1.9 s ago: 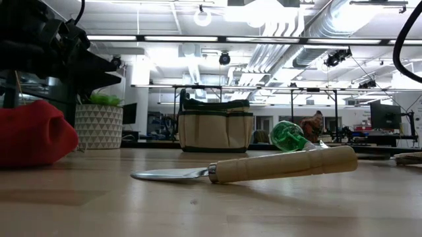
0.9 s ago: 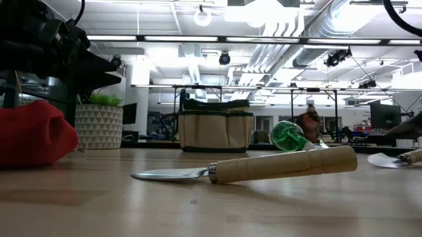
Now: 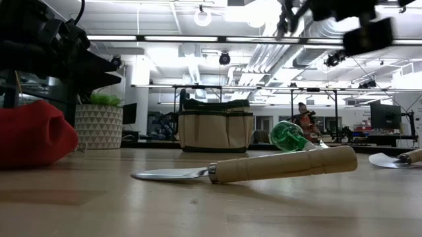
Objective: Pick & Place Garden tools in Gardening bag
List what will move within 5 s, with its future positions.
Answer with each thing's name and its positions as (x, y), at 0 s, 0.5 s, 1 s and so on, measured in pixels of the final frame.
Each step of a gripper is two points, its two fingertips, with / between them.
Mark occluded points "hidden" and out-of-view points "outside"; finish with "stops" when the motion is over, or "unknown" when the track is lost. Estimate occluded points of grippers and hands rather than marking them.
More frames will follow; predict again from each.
dark-handled pruning shears: (286, 18) (279, 13) (275, 47) (269, 78) (266, 80) (262, 79) (257, 80) (253, 80) (251, 84) (250, 87) (251, 93)
robot's right gripper: outside outside (272, 32)/(272, 32) (266, 53)/(267, 54) (265, 48)/(265, 48) (262, 53)/(262, 53) (259, 51)/(259, 51) (254, 54)/(254, 54) (250, 61)/(250, 61) (250, 63)/(250, 63) (252, 66)/(252, 66)

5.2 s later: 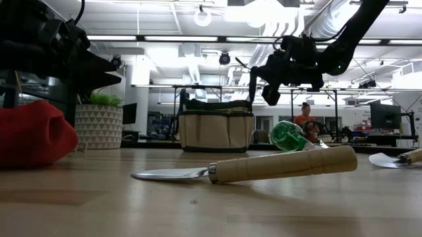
dark-handled pruning shears: (251, 96) (249, 100) (246, 96) (244, 97) (243, 99) (243, 99) (243, 99) (243, 99) (243, 99) (244, 99) (246, 101)
robot's right gripper: (253, 72)/(253, 72) (251, 77)/(251, 77) (246, 74)/(246, 74) (240, 73)/(240, 73) (240, 76)/(240, 76) (240, 77)/(240, 79) (241, 73)/(241, 84) (241, 73)/(243, 92) (240, 73)/(244, 93) (243, 75)/(247, 95) (249, 74)/(253, 94)

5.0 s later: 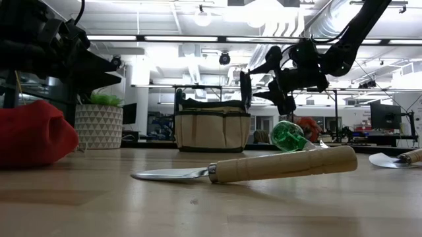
robot's right gripper: (249, 74)/(253, 94) (255, 80)/(260, 100) (260, 71)/(263, 92) (262, 55)/(260, 76) (268, 73)/(267, 88) (263, 98)/(269, 104) (252, 97)/(259, 102) (250, 92)/(259, 96) (252, 96)/(261, 99) (250, 99)/(255, 100) (249, 98)/(249, 98)

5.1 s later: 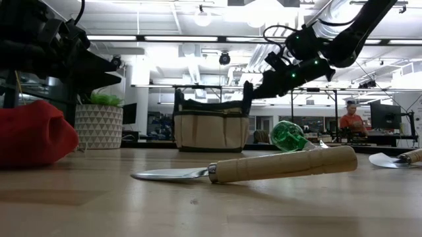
robot's right gripper: (247, 97)/(248, 97) (243, 94)/(243, 94) (240, 94)/(240, 94) (241, 102)/(242, 101) (243, 97)/(246, 98) (252, 91)/(256, 95) (265, 92)/(270, 101) (267, 93)/(271, 105) (272, 98)/(279, 112) (289, 107)/(307, 123) (329, 123)/(357, 132)

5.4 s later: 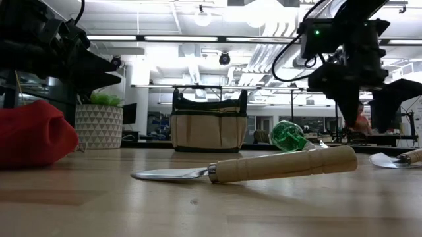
robot's left gripper: (121, 80)/(116, 69) (122, 77)/(118, 67) (122, 80)/(120, 67) (122, 81)/(119, 68) (96, 96)/(104, 89) (70, 110)/(85, 105) (75, 124)/(91, 120) (69, 128)/(85, 124) (69, 136)/(86, 132) (69, 147)/(87, 144) (68, 152)/(79, 151)
robot's right gripper: (352, 129)/(381, 134) (366, 129)/(395, 133) (408, 129)/outside outside/(407, 134) outside/(402, 134) (409, 134)/(390, 135) (314, 121)/(305, 124) (300, 107)/(300, 114) (301, 95)/(302, 102) stops

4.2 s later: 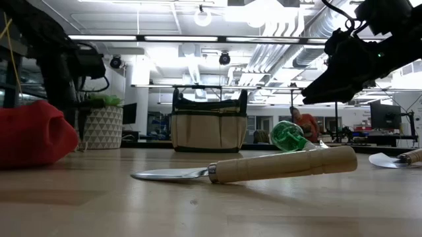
hand rake with wooden handle: (74, 147) (74, 147) (71, 147) (86, 135) (121, 98) (150, 54) (171, 20) (194, 7) (209, 5) (216, 6) (217, 6)
robot's left gripper: (65, 142)/(83, 139) (67, 151)/(85, 149) (69, 152)/(75, 152) (87, 145)/(92, 144) (150, 92)/(151, 87) (162, 49)/(161, 42) (187, 8)/(183, 1) outside outside outside outside
robot's right gripper: (301, 95)/(302, 102) (301, 95)/(302, 101) (301, 95)/(302, 102) (301, 94)/(302, 102) (297, 73)/(296, 88) (290, 46)/(288, 66) (280, 17)/(279, 38) outside/(255, 14) outside outside outside

